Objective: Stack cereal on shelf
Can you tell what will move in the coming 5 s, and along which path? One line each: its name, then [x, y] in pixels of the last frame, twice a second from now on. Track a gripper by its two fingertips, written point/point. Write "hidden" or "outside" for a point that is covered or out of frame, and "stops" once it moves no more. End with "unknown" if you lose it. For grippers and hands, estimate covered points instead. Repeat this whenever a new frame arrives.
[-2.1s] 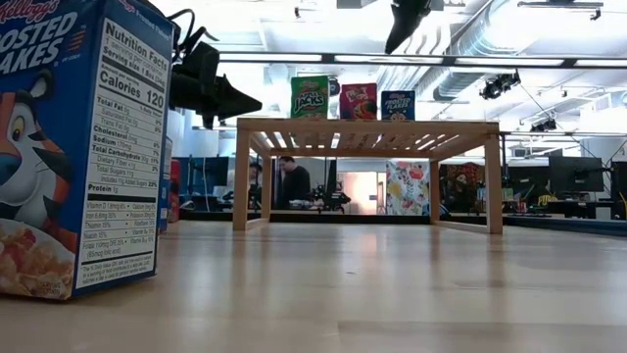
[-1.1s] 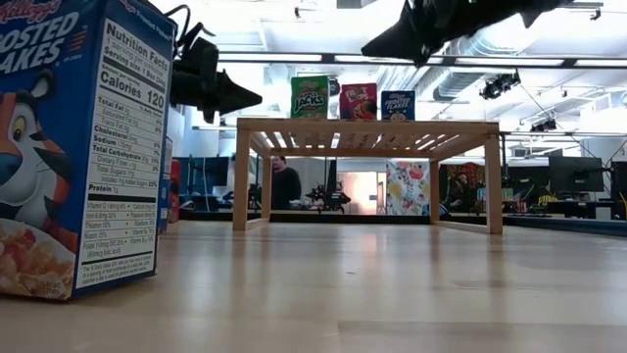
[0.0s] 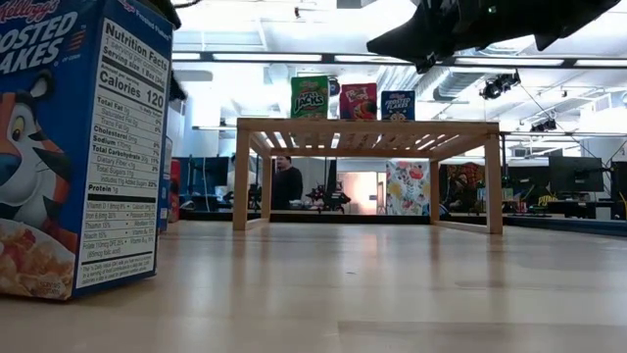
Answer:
blue Frosted Flakes box: [145, 184] [145, 184] [145, 184] [145, 184] [191, 149] [261, 143] [291, 168] [310, 182] stops
left gripper: [162, 98]/[187, 97] [152, 118]/[172, 118] [143, 139]/[157, 140] [136, 154]/[145, 156] [191, 116]/[195, 114] [262, 108]/[260, 104] [294, 132]/[290, 126] [315, 132]/[303, 132] [275, 43]/[275, 62] [250, 22]/[254, 46] [235, 46]/[239, 66]
right gripper: [366, 45]/[369, 49] [367, 48]/[370, 51] [368, 50]/[371, 54] [368, 51]/[371, 55] [370, 46]/[373, 50] [391, 9]/[394, 13] [397, 1]/[400, 6] [398, 6]/[401, 11] [377, 14]/[371, 37] [355, 47]/[349, 71] [331, 98]/[332, 109]

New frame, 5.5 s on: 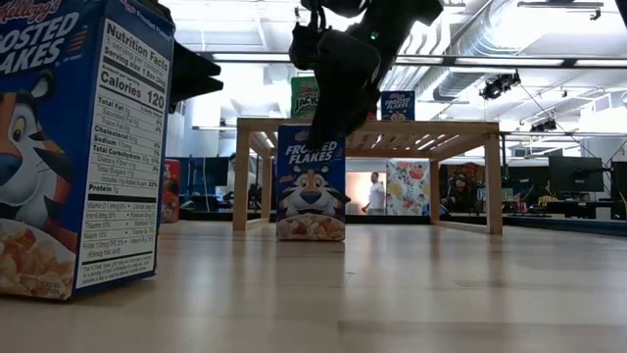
blue Frosted Flakes box: [312, 182] [311, 146] [377, 51] [399, 69] [403, 100] [400, 106] stops
left gripper: [220, 70]/[223, 86] [223, 74]/[224, 90] [224, 78]/[225, 94] [224, 79]/[225, 94] [224, 79]/[225, 94] [224, 79]/[225, 94] [224, 80]/[225, 93] [224, 81]/[225, 91] [224, 84]/[224, 88] [225, 87]/[224, 91] [214, 95]/[211, 96]
right gripper: [308, 149]/[315, 147] [311, 109]/[318, 107] outside outside [403, 86]/[408, 85] [398, 91]/[404, 90] [412, 87]/[417, 85] [416, 93]/[420, 92] [408, 109]/[411, 109] [402, 105]/[406, 105] [399, 75]/[403, 77]

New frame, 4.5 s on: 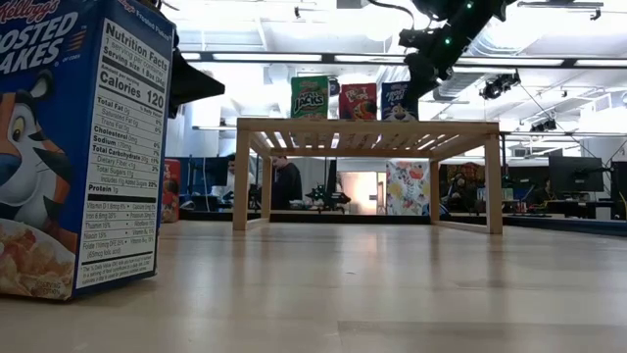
red Froot Loops box: [161, 190] [161, 190] [161, 190] [161, 190] [161, 190] [161, 190] [164, 177] [175, 128] [204, 69] [243, 82] [268, 158]
left gripper: [225, 87]/[224, 91] [214, 95]/[211, 96] [200, 108]/[195, 106] [172, 140]/[170, 136] [157, 163]/[163, 156] [154, 173]/[161, 168] [158, 154]/[162, 152] [160, 97]/[165, 95] [176, 42]/[181, 37] [215, 55]/[220, 49] [249, 120]/[255, 111]
right gripper: [402, 105]/[406, 105] [399, 75]/[403, 77] [399, 51]/[401, 54] [403, 49]/[406, 52] [407, 52]/[410, 56] [409, 56]/[412, 60] [412, 52]/[415, 56] [415, 38]/[418, 42] [419, 21]/[416, 20] [426, 14]/[419, 10] [434, 20]/[435, 27]

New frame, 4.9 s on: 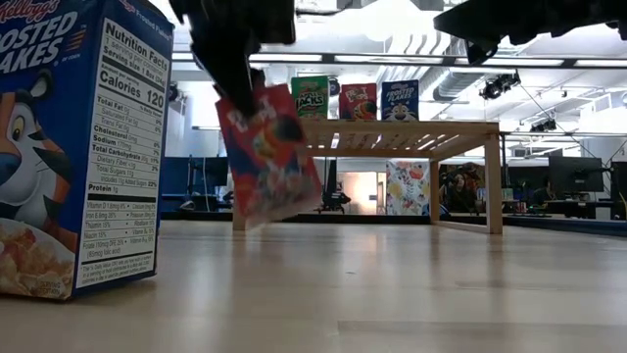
red Froot Loops box: [268, 155] [265, 170] [258, 173] [251, 177] [248, 178] [248, 178] [247, 178] [245, 147] [304, 88] [348, 70] [353, 82]
left gripper: [250, 118]/[254, 111] [248, 128]/[258, 114] [242, 92]/[254, 94] [236, 55]/[249, 75] [224, 49]/[236, 73] [206, 64]/[217, 84] [201, 72]/[210, 91] [204, 74]/[212, 92] [207, 74]/[214, 93] stops
right gripper: [434, 20]/[435, 26] [434, 24]/[435, 30] [403, 22]/[403, 34] [371, 20]/[370, 38] [324, 47]/[333, 63] [265, 92]/[292, 104] [245, 132]/[271, 136] [249, 114]/[267, 115] [310, 63]/[323, 64] [351, 51]/[361, 54] [353, 63]/[364, 69]

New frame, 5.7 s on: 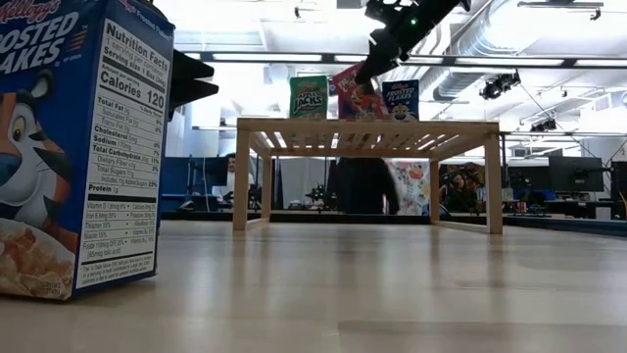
left gripper: [215, 71]/[219, 89] [215, 71]/[219, 90] [216, 71]/[219, 91] [216, 70]/[219, 91] [216, 70]/[219, 89] [215, 72]/[219, 91] [214, 75]/[218, 94] [214, 78]/[218, 96] [213, 83]/[217, 99] [213, 84]/[212, 91] [209, 96]/[208, 100]
right gripper: [356, 80]/[367, 91] [353, 80]/[364, 88] [352, 79]/[362, 85] [349, 76]/[360, 81] [344, 69]/[352, 73] [344, 76]/[351, 79] [345, 87]/[352, 89] [346, 97]/[353, 98] [347, 67]/[351, 69] [373, 46]/[377, 50] [446, 59]/[451, 64]

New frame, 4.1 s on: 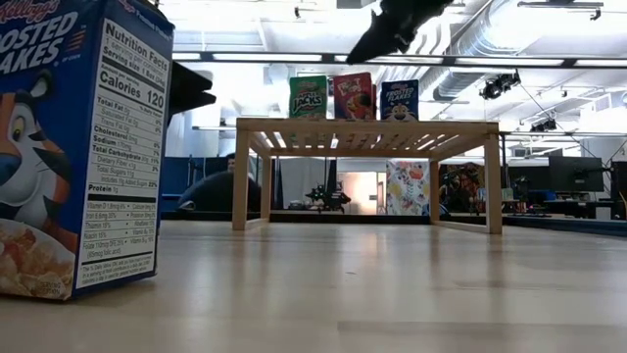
blue Frosted Flakes box: [76, 145] [76, 145] [76, 145] [76, 145] [76, 145] [76, 145] [76, 145] [76, 134] [162, 63] [306, 17] [422, 25]
left gripper: [213, 84]/[217, 99] [213, 84]/[211, 89] [209, 99]/[208, 103] [196, 94]/[194, 98] [199, 96]/[197, 100] [202, 98]/[200, 102] [203, 100]/[201, 104] [204, 99]/[202, 103] [210, 102]/[207, 105] [221, 100]/[218, 103] [231, 94]/[229, 98]
right gripper: [347, 61]/[351, 63] [380, 42]/[384, 47] [462, 64]/[467, 69] [402, 2]/[385, 55] [257, 0]/[244, 6] [191, 0]/[188, 27] [93, 10]/[137, 51] [57, 18]/[102, 46] outside outside outside

